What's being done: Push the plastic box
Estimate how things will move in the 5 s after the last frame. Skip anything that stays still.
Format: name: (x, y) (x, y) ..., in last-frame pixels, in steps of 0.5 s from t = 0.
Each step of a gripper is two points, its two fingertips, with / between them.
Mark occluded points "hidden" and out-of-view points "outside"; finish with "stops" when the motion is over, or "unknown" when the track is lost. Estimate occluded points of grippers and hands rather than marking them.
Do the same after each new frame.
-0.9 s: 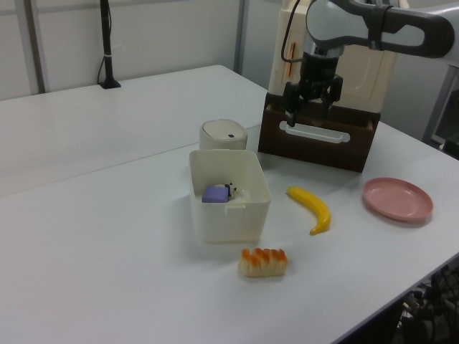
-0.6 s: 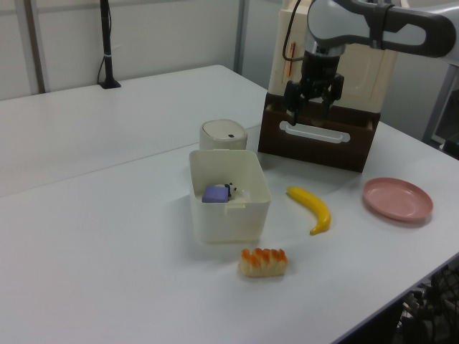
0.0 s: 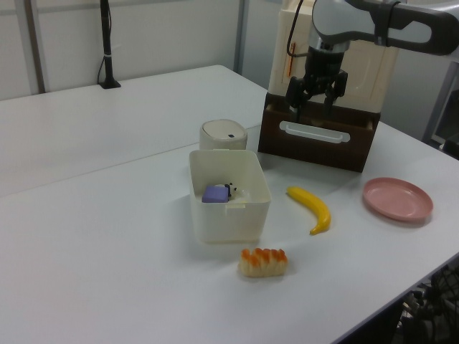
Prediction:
white plastic box: (229, 196) (229, 196) (229, 196) (229, 196) (229, 196) (229, 196) (229, 196) (229, 196) (222, 194) (211, 194) (198, 192)
purple block: (215, 197) (215, 197) (215, 197) (215, 197) (215, 197) (215, 197) (215, 197) (215, 197) (211, 195) (203, 194) (193, 192)
panda toy: (230, 192) (230, 192) (230, 192) (230, 192) (230, 192) (230, 192) (230, 192) (230, 192) (227, 192) (221, 192) (212, 190)
gripper: (325, 114)/(296, 120) (325, 114)/(296, 120) (325, 116)/(296, 122) (317, 117)/(294, 126) (309, 128)/(305, 144) (301, 145)/(301, 163) (284, 170)/(288, 189) (279, 173)/(283, 192) (266, 175)/(267, 195) (255, 178)/(254, 199) (246, 173)/(243, 194)

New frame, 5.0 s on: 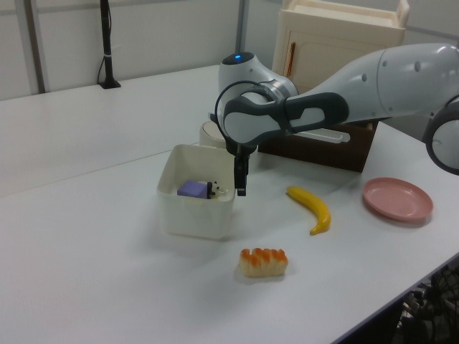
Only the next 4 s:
white plastic box: (197, 191) (187, 190) (184, 189) stops
purple block: (192, 192) (183, 191) (179, 191) stops
panda toy: (212, 190) (202, 189) (199, 189) stops
gripper: (245, 173)/(242, 194) (235, 173)/(231, 195) (231, 174)/(227, 196) (260, 140)/(253, 160) (296, 116)/(270, 126) (308, 121)/(277, 126) (314, 122)/(283, 127) stops

